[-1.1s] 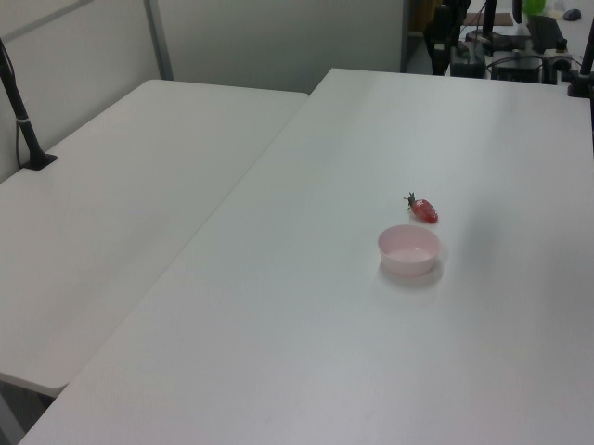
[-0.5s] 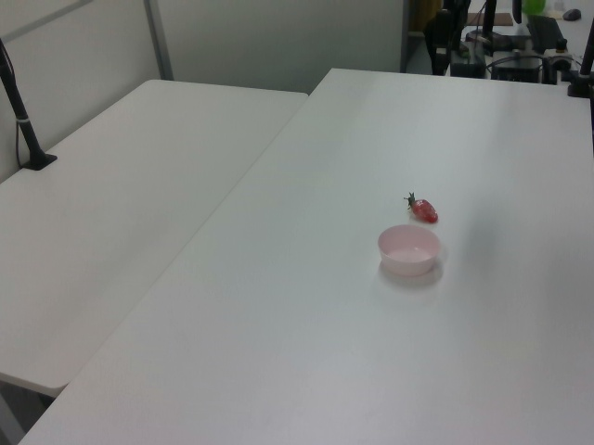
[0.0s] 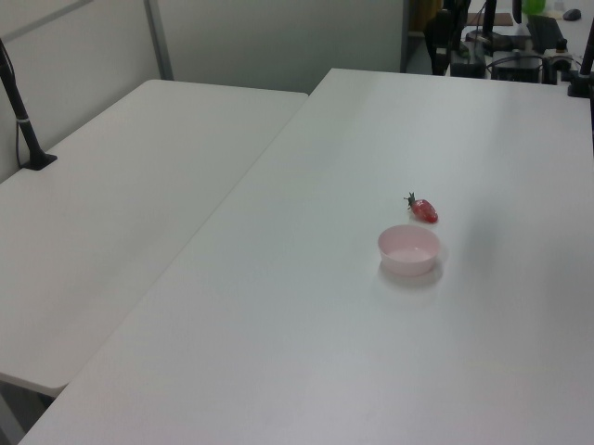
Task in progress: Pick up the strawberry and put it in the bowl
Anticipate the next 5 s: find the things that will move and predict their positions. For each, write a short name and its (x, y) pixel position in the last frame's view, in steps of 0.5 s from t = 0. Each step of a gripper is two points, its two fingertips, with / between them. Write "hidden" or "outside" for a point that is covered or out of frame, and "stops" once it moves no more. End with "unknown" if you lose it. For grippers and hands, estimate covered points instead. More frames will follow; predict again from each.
red strawberry: (422, 210) (422, 210) (422, 210) (422, 210) (422, 210) (422, 210) (422, 211) (423, 199) (418, 188) (417, 214) (416, 236)
gripper: (453, 52)/(441, 67) (454, 50)/(449, 65) (462, 88)/(458, 104) (457, 139)/(452, 156) (442, 173)/(433, 192) (434, 193)/(422, 213) (425, 212)/(419, 222) (425, 204)/(420, 212) (420, 184)/(415, 193) (421, 222)/(417, 233) (413, 227)/(406, 241)

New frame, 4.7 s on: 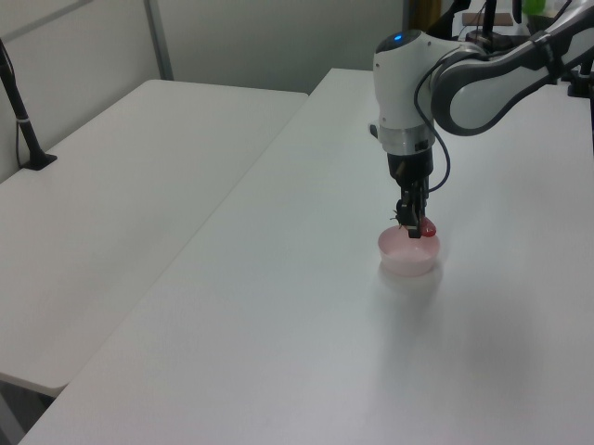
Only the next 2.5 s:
red strawberry: (418, 224) (415, 241) stops
gripper: (420, 226)/(416, 237) (415, 221)/(404, 242) (413, 191)/(397, 215) (438, 110)/(417, 130) (470, 63)/(446, 80) (461, 36)/(442, 52)

